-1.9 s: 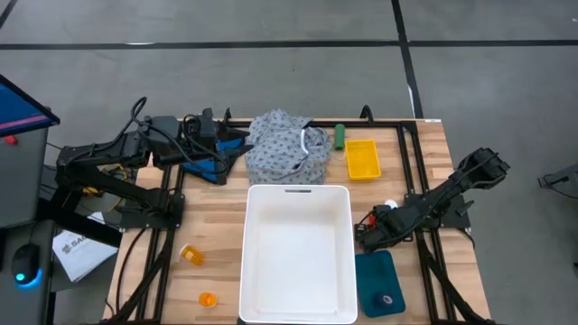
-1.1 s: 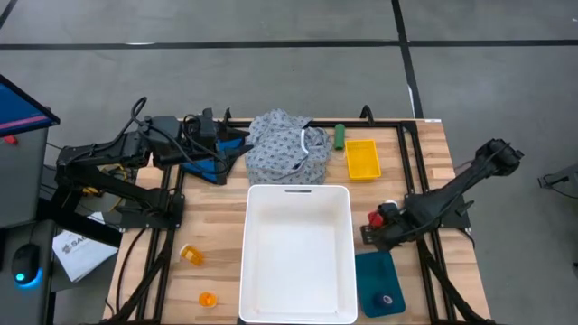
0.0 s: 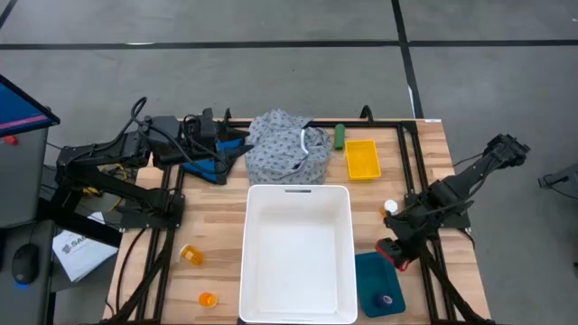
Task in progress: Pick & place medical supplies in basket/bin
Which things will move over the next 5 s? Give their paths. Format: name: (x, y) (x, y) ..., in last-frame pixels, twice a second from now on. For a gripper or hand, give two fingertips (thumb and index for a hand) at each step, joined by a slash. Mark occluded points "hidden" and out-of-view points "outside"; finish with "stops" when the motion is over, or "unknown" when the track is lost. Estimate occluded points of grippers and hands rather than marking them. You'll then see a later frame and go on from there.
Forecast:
red bandage roll: (392, 256) (387, 270) (389, 274) (385, 269) (390, 267) (396, 261) (393, 261) (396, 260) (394, 261) (391, 262) (388, 261)
robot's left gripper: (250, 134)/(254, 145) (250, 135)/(253, 146) (251, 137)/(254, 148) (251, 137)/(254, 149) (251, 137)/(254, 149) (252, 140)/(254, 152) (252, 143)/(254, 154) (241, 137)/(243, 148) stops
robot's right gripper: (397, 268)/(404, 266) (396, 278)/(403, 274) (398, 282)/(404, 277) (396, 276)/(402, 272) (397, 277)/(404, 273) (403, 271)/(411, 269) (397, 268)/(406, 269) (402, 269)/(411, 270) (393, 264)/(403, 266) (390, 269)/(400, 270) (388, 268)/(397, 269)

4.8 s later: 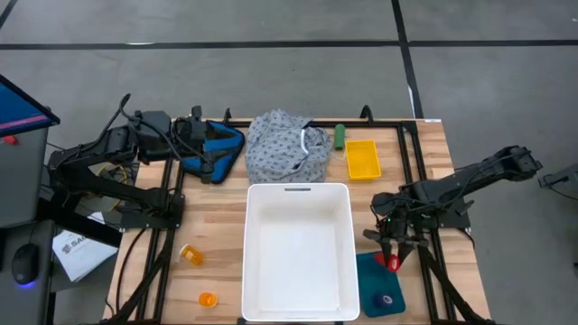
robot's left gripper: (237, 136)/(239, 148) (237, 136)/(239, 148) (239, 138)/(242, 149) (239, 138)/(242, 149) (239, 138)/(242, 149) (239, 138)/(242, 149) (239, 138)/(242, 149) (240, 137)/(242, 148) (240, 134)/(243, 145) (239, 123)/(243, 134) (236, 111)/(240, 121)
robot's right gripper: (388, 268)/(397, 269) (388, 267)/(398, 268) (387, 265)/(396, 266) (383, 263)/(395, 266) (380, 261)/(392, 264) (377, 260)/(390, 263) (379, 263)/(392, 266) (373, 261)/(385, 265) (374, 251)/(383, 257) (364, 179)/(355, 182) (369, 132)/(363, 131)

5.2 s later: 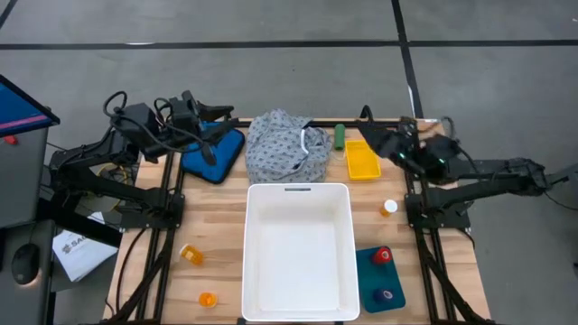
gloved hand: outside outside outside outside (379, 306)/(395, 295) (407, 315)/(422, 303) (419, 313)/(433, 294) (424, 305)/(434, 277) (429, 306)/(442, 282) (420, 303)/(433, 281) (413, 296)/(425, 269)
robot's left gripper: (234, 108)/(239, 118) (233, 104)/(237, 115) (233, 104)/(237, 114) (233, 104)/(237, 114) (234, 106)/(238, 116) (234, 106)/(238, 116) (244, 111)/(248, 122) (246, 115)/(250, 126) (247, 118)/(250, 128) stops
robot's right gripper: (355, 121)/(355, 120) (322, 89)/(327, 86) (313, 76)/(322, 79) (327, 74)/(336, 78) (347, 73)/(357, 76) (363, 88)/(371, 82) (362, 107)/(363, 98) (361, 120)/(359, 111) (377, 114)/(377, 104) (373, 114)/(372, 104) (368, 110)/(365, 101)

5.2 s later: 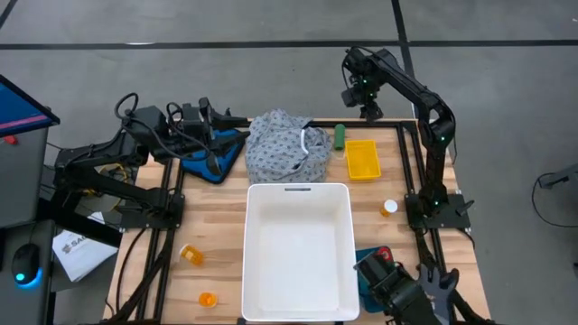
gloved hand: (411, 293)/(423, 264) (415, 298)/(431, 275) (421, 304)/(447, 285) (419, 293)/(443, 266) (419, 291)/(443, 263) (418, 287)/(439, 258) (417, 286)/(437, 257) (415, 288)/(434, 259) (408, 298)/(430, 268) (401, 308)/(423, 282) (393, 313)/(414, 290)
robot's right gripper: (364, 114)/(360, 104) (361, 115)/(356, 106) (358, 111)/(357, 101) (359, 112)/(354, 103) (361, 111)/(356, 101) (364, 110)/(358, 100) (360, 112)/(353, 102) (358, 107)/(353, 96) (352, 108)/(346, 97) (344, 105)/(348, 95) (341, 103)/(348, 96)

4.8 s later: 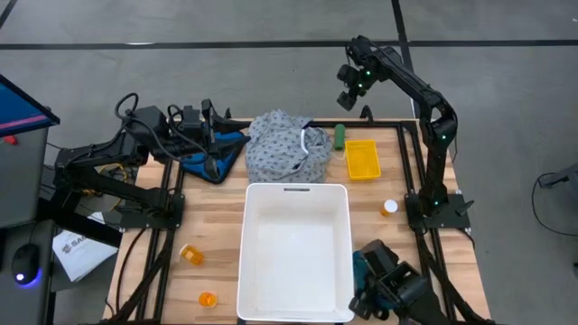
gloved hand: (397, 313)/(417, 289) (387, 311)/(408, 291) (375, 313)/(398, 299) (377, 319)/(399, 305) outside outside outside outside outside outside outside
robot's right gripper: (341, 104)/(348, 96) (342, 99)/(352, 97) (345, 99)/(357, 104) (343, 108)/(355, 110) (342, 107)/(354, 110) (358, 107)/(371, 108) (355, 105)/(369, 105) (355, 106)/(369, 106) (354, 126)/(367, 128) (345, 129)/(357, 131) (340, 125)/(352, 128)

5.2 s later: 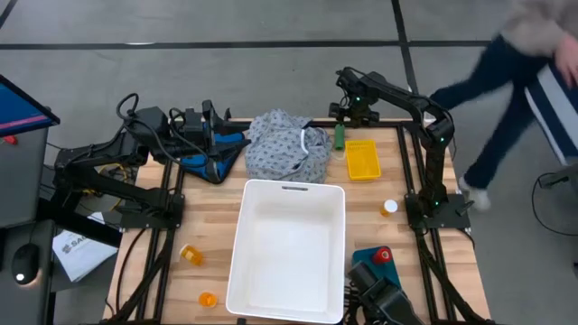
white plastic bin: (289, 252) (288, 252) (287, 252) (286, 251) (286, 251) (282, 251) (282, 251) (282, 251) (281, 251) (279, 251) (276, 250)
robot's right gripper: (341, 125)/(353, 128) (342, 127)/(354, 130) (342, 128)/(354, 130) (340, 127)/(352, 130) (339, 128)/(351, 130) (335, 127)/(348, 129) (334, 124)/(346, 127) (337, 129)/(349, 131) (338, 127)/(350, 129) (341, 125)/(353, 127) (329, 123)/(341, 124)

